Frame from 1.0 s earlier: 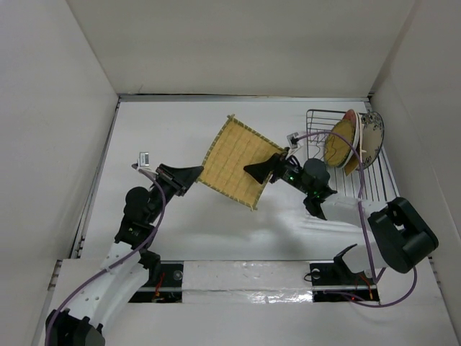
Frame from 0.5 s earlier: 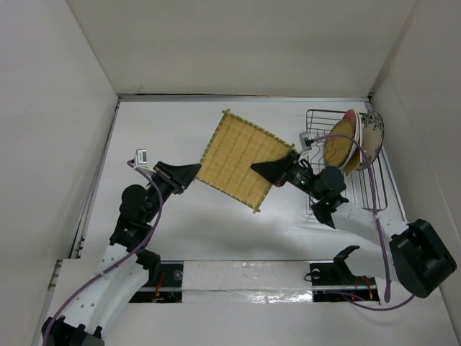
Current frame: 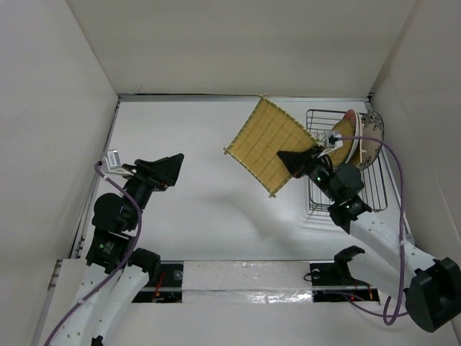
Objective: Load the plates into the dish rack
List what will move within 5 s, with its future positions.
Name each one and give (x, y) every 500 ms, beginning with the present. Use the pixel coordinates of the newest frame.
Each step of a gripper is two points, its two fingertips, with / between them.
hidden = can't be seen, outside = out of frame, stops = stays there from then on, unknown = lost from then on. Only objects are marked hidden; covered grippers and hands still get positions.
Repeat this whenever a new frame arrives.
square woven bamboo plate: (271, 146) (336, 120) (340, 125) (336, 123) (331, 125) (324, 128) (325, 129) (328, 131) (333, 134) stops
robot's left gripper: (169, 157)/(182, 153) (160, 156)/(178, 158) (163, 159)/(183, 163) (166, 158)/(186, 161) (168, 157)/(188, 161) (168, 157)/(188, 160) (169, 157)/(188, 161) (168, 157)/(188, 160) (168, 157)/(187, 160) (163, 157)/(184, 159) (154, 156)/(176, 157)
robot's right gripper: (279, 150)/(280, 150) (336, 125)/(337, 125) (344, 127)/(345, 127) (340, 123)/(341, 123) (332, 129)/(333, 129) (323, 131)/(328, 131) (323, 138)/(331, 139) (323, 140)/(337, 144) (326, 137)/(347, 145) (303, 133)/(326, 135) (246, 165)/(261, 151)

